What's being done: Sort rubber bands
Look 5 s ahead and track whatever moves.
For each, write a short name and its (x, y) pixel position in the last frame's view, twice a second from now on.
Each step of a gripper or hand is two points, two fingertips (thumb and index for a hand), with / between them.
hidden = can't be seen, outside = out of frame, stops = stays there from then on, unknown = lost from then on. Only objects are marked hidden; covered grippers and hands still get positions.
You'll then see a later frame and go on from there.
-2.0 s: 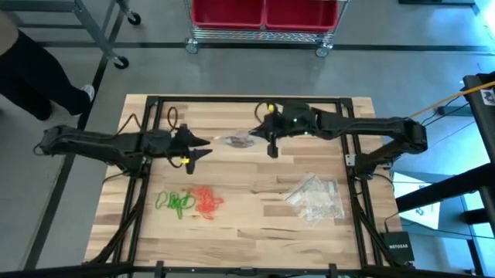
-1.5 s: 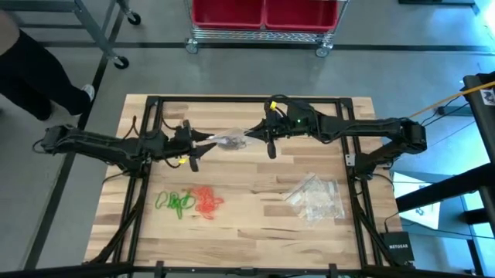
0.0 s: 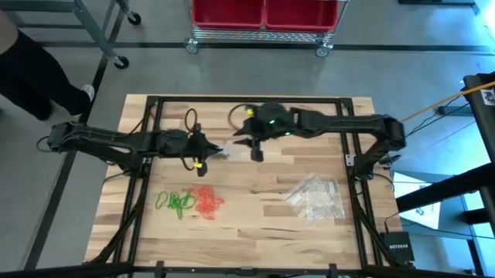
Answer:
clear zip bag with black rubber bands: (230, 152) (227, 155) (225, 158) (224, 158) (224, 159) (224, 160) (224, 160) (224, 159) (224, 158) (234, 162) (235, 163)
robot's right gripper: (233, 142)/(233, 136) (224, 150)/(223, 144) (222, 150)/(221, 144) (222, 150)/(222, 148) (225, 151)/(225, 150) (227, 153)/(227, 152) (227, 153)/(227, 152) (227, 153)/(227, 152) (227, 151)/(227, 150) (234, 155)/(234, 155) (232, 154)/(232, 154)

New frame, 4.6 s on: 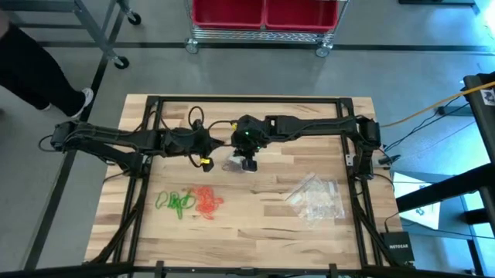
clear zip bag with black rubber bands: (237, 163) (234, 163) (233, 163) (233, 162) (242, 163) (240, 163) (240, 163) (241, 161) (242, 158) (241, 154) (244, 154)
robot's left gripper: (224, 143)/(224, 143) (227, 152)/(228, 157) (229, 150)/(230, 155) (229, 151)/(229, 151) (227, 150)/(227, 150) (229, 152)/(229, 157) (232, 149)/(233, 156) (232, 151)/(232, 152) (231, 143)/(231, 143) (229, 143)/(229, 143) (225, 143)/(225, 143)
robot's right gripper: (235, 155)/(234, 155) (232, 154)/(232, 154) (232, 154)/(232, 153) (232, 154)/(232, 153) (240, 156)/(240, 156) (236, 154)/(236, 154) (235, 154)/(235, 154) (235, 154)/(235, 154) (235, 149)/(235, 149) (243, 153)/(243, 152) (255, 156)/(255, 155)

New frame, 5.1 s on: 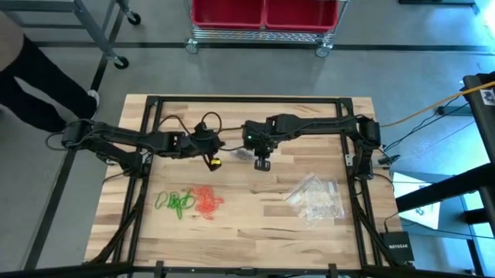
clear zip bag with black rubber bands: (244, 154) (247, 153) (244, 161) (244, 157) (231, 136) stops
empty clear zip bag: (308, 198) (308, 198) (308, 198) (308, 198) (308, 198) (304, 198) (299, 198) (292, 196) (285, 194) (278, 192) (267, 187)
hand on the left: outside outside outside outside outside outside (52, 63)/(49, 69) (83, 60)/(80, 66) (114, 58)/(112, 63) (145, 55)/(143, 59) (214, 59)/(211, 64)
robot's left gripper: (224, 143)/(224, 143) (225, 140)/(226, 141) (240, 166)/(240, 171) (233, 157)/(235, 162) (230, 143)/(232, 147) (236, 165)/(237, 170) stops
robot's right gripper: (258, 156)/(258, 156) (258, 154)/(258, 151) (260, 151)/(261, 142) (267, 172)/(267, 163) (288, 188)/(289, 179) (310, 201)/(310, 193) (283, 195)/(283, 187) (264, 182)/(265, 173) (269, 186)/(270, 178) (269, 186)/(269, 186) (259, 174)/(259, 174)

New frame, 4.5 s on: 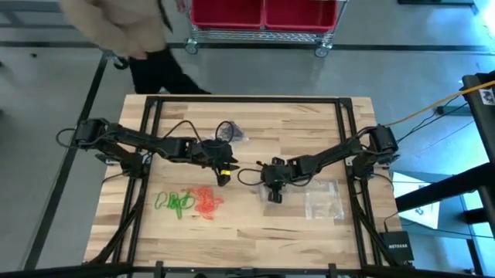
empty clear zip bag: (278, 192) (267, 187) (258, 184) (254, 180) (253, 176) (251, 174) (250, 174) (250, 174) (254, 175) (257, 177) (259, 175)
hand on the left: (145, 55)/(143, 59) (214, 59)/(211, 64) (296, 47)/(292, 51) (240, 50)/(237, 56) (149, 59)/(146, 67) (125, 55)/(121, 63) (210, 40)/(205, 48) (274, 33)/(269, 40) (346, 25)/(342, 32) (403, 28)/(397, 34) (439, 22)/(434, 29)
robot's left gripper: (238, 163)/(239, 167) (239, 163)/(240, 168) (239, 170)/(240, 175) (243, 158)/(243, 164) (245, 156)/(245, 163) (241, 150)/(241, 160) (244, 153)/(243, 161) (243, 158)/(243, 158) (231, 158)/(231, 158) (237, 153)/(238, 159) (247, 157)/(250, 163)
robot's right gripper: (269, 186)/(269, 186) (259, 174)/(259, 174) (248, 173)/(248, 173) (245, 165)/(245, 165) (244, 163)/(244, 163) (244, 160)/(244, 160) (243, 161)/(243, 161) (243, 161)/(243, 161) (247, 163)/(247, 163) (253, 162)/(253, 162) (250, 161)/(250, 161)

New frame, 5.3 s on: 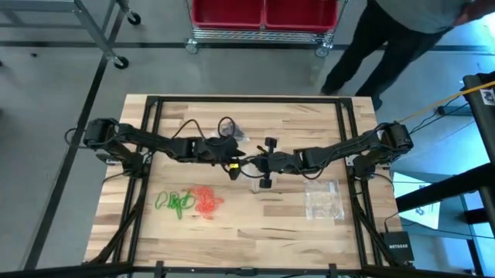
empty clear zip bag: (261, 175) (260, 175) (259, 174) (252, 165) (246, 158) stops
hand on the left: (461, 19)/(456, 25) (464, 21)/(458, 28) (461, 21)/(455, 27) outside outside outside outside outside (119, 36)/(112, 42) (114, 45)/(109, 53) (108, 58)/(105, 68)
hand on the right: outside outside outside outside (388, 27)/(388, 36) (322, 50)/(321, 61) (275, 59)/(279, 67) (251, 57)/(255, 66) (229, 54)/(233, 64) (196, 38)/(200, 47) (160, 18)/(164, 26)

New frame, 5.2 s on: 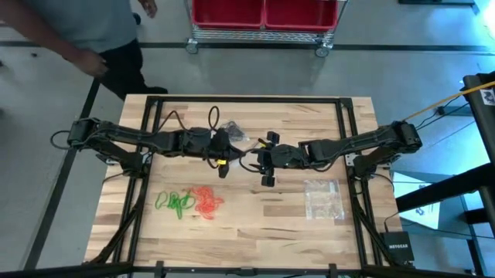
empty clear zip bag: (246, 158) (245, 159) (244, 161) (243, 164) (241, 168) (240, 169) (242, 176) (247, 184) (247, 184) (248, 184) (252, 190)
hand on the left: (106, 63)/(103, 74) (100, 60)/(98, 71) (95, 57)/(93, 68) (94, 55)/(92, 66) (96, 54)/(93, 65) (98, 55)/(96, 65) (111, 57)/(107, 67) (145, 57)/(138, 67) outside outside outside
hand on the right: (145, 10)/(150, 18) (142, 7)/(146, 14) (139, 4)/(143, 10) (139, 3)/(143, 9) (142, 4)/(145, 9) (143, 4)/(147, 9) (142, 3)/(145, 9) outside (132, 37)/(142, 45) outside outside
robot's left gripper: (245, 155)/(245, 155) (245, 153)/(245, 153) (245, 161)/(245, 161) (244, 163)/(244, 163) (238, 162)/(238, 162) (239, 167)/(239, 167) (235, 175)/(235, 175) (233, 183)/(233, 183) (233, 183)/(233, 183) (233, 177)/(233, 182) (219, 177)/(220, 184)
robot's right gripper: (250, 164)/(252, 153) (250, 164)/(252, 153) (250, 164)/(252, 153) (248, 164)/(250, 154) (248, 180)/(248, 168) (239, 175)/(238, 167) (252, 181)/(252, 175) (258, 183)/(258, 178) (249, 185)/(248, 181) (250, 180)/(250, 180) (238, 189)/(238, 189)

